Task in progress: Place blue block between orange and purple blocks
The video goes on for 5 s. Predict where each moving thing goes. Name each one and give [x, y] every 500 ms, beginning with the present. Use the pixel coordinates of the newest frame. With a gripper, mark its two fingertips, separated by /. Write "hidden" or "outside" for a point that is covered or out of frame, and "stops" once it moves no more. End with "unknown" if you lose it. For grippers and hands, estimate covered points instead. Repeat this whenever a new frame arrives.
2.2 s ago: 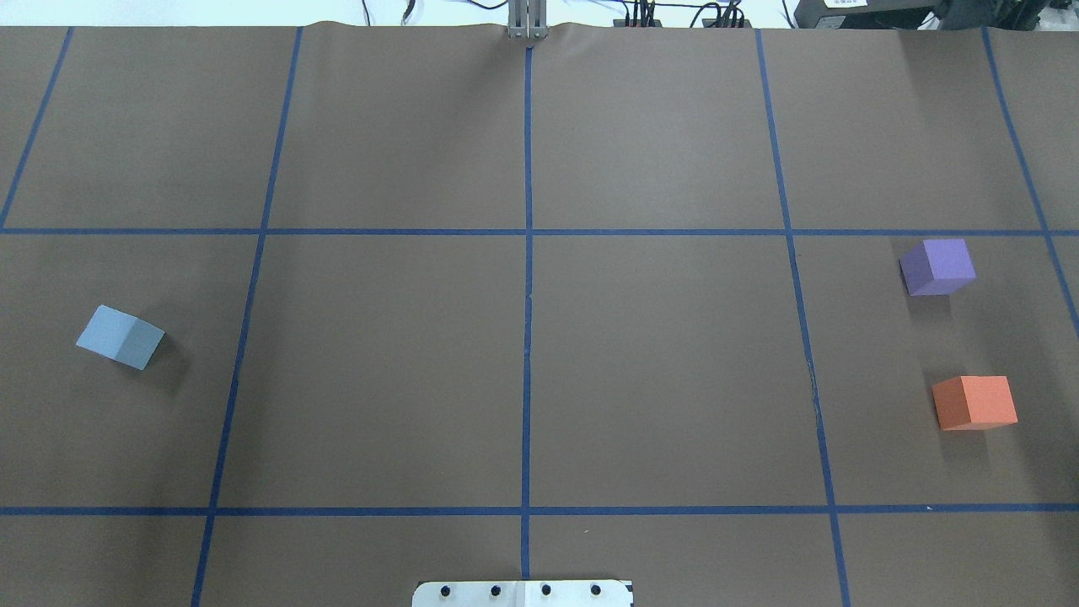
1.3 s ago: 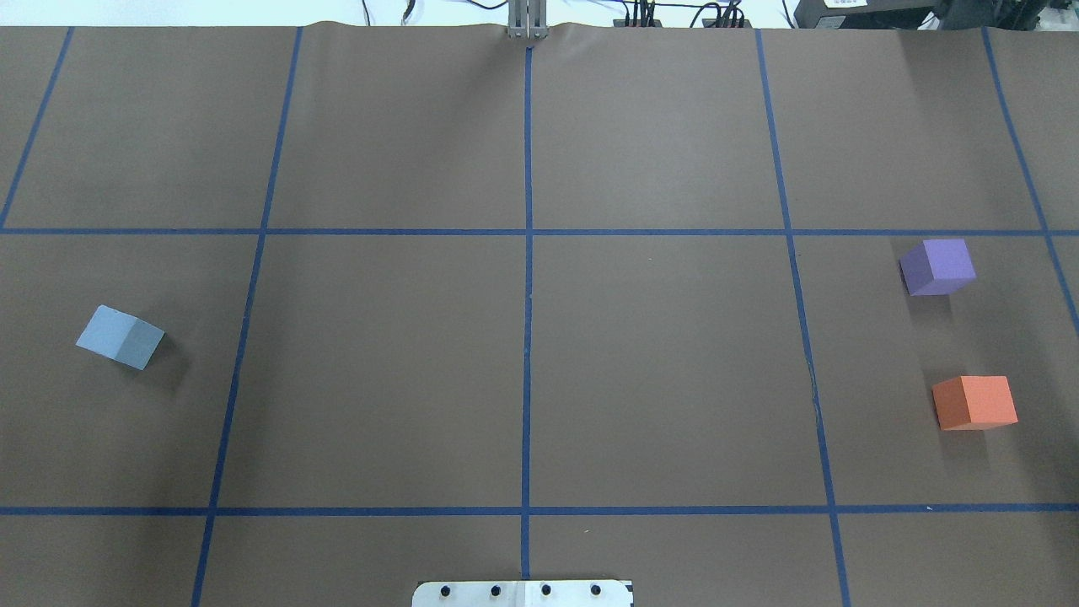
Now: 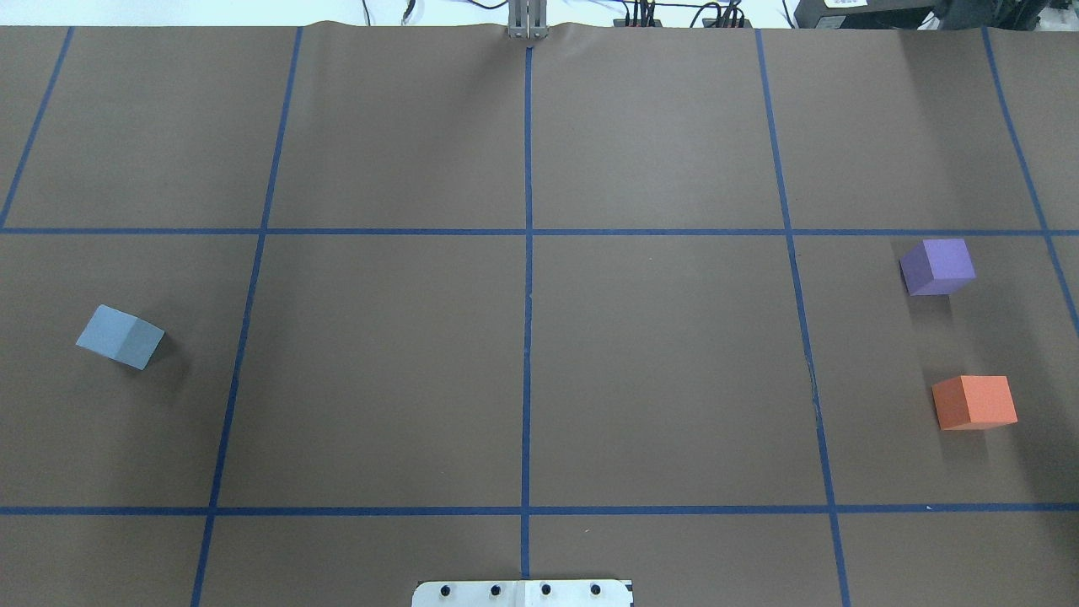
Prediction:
light blue block: [120, 337] [120, 337] [120, 337] [125, 338] [132, 338] [140, 339] [211, 325] [417, 292] [520, 291] [527, 303] [528, 303]
robot's left gripper: outside [44, 233]/[92, 250] [94, 294]/[143, 315] [83, 327]/[133, 352] [100, 340]/[148, 360] [137, 337]/[169, 349] [277, 297]/[311, 304] [460, 291]/[496, 293] [505, 299]/[543, 301] [500, 299]/[563, 304] [457, 209]/[523, 214]
robot's right gripper: outside outside outside outside outside outside outside outside outside outside [1071, 213]/outside

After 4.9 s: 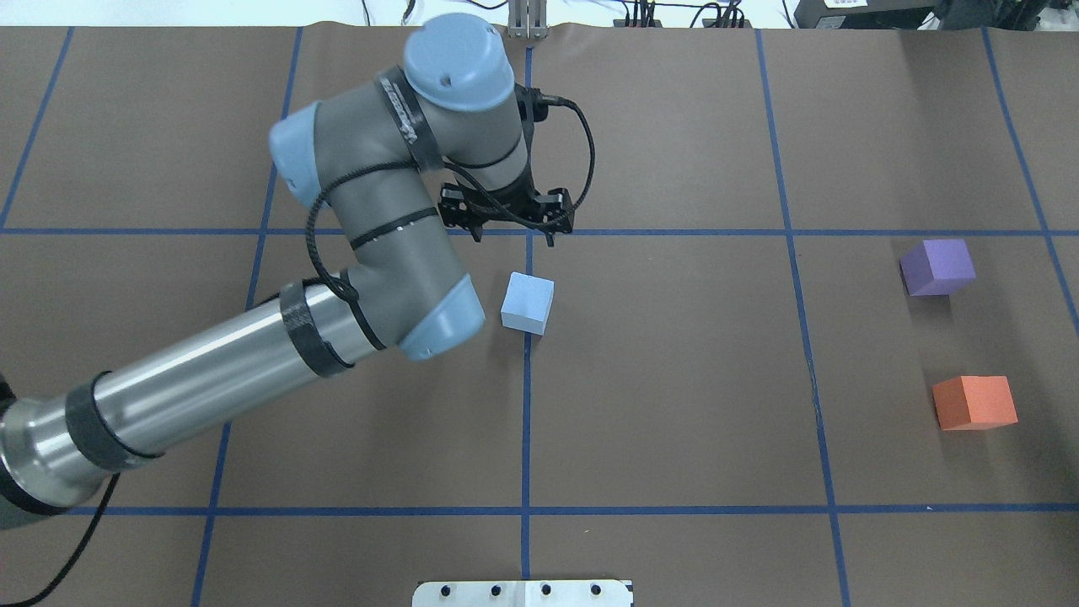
light blue block: [528, 303] [528, 303] [528, 303] [528, 303] [528, 303] [528, 303] [528, 303] [532, 301] [548, 294] [717, 274] [855, 268]
robot's left gripper: [480, 238]/[546, 242] [327, 109]/[388, 124] [107, 45]/[159, 69] outside outside outside stops
robot's right gripper: outside [928, 183]/[984, 189] [687, 202]/[754, 216] [558, 263]/[630, 276] [515, 290]/[584, 301] [494, 295]/[558, 304] [491, 302]/[553, 310] [499, 307]/[544, 312] [557, 291]/[597, 293] [709, 271]/[751, 268] [828, 276]/[868, 271]

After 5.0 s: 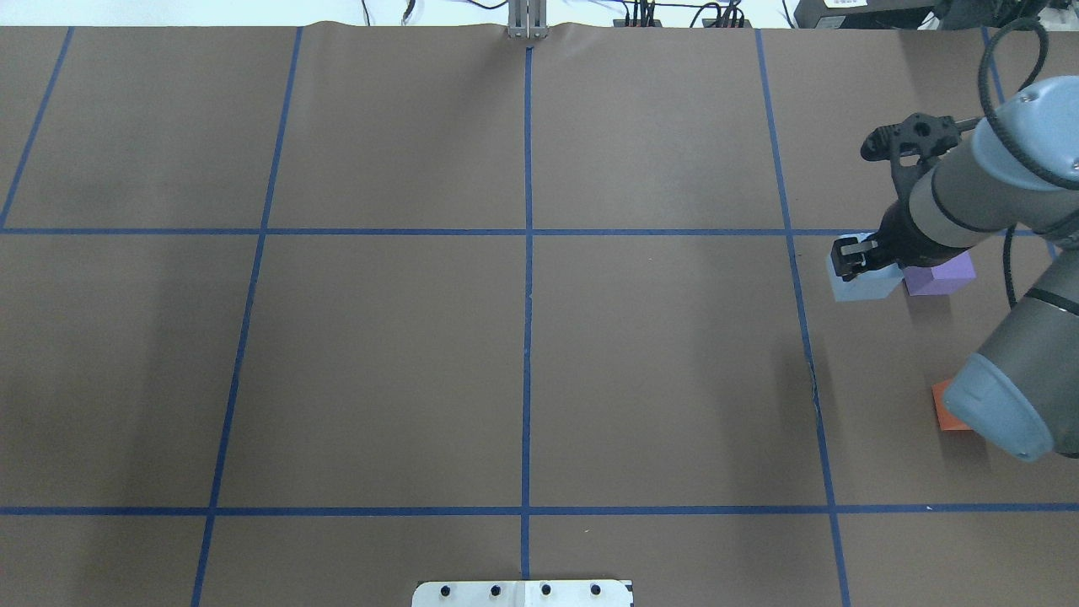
light blue block: [865, 268] [923, 290] [979, 322] [971, 322] [966, 320] [956, 324] [956, 322] [951, 328] stops
robot's right gripper: [836, 277]/[876, 271] [910, 294]/[947, 288] [955, 330]/[991, 325] [950, 332]/[985, 328] [941, 330]/[976, 327] [933, 332]/[967, 328] [930, 331]/[968, 326] [916, 317]/[978, 309] [990, 276]/[1054, 268] outside outside

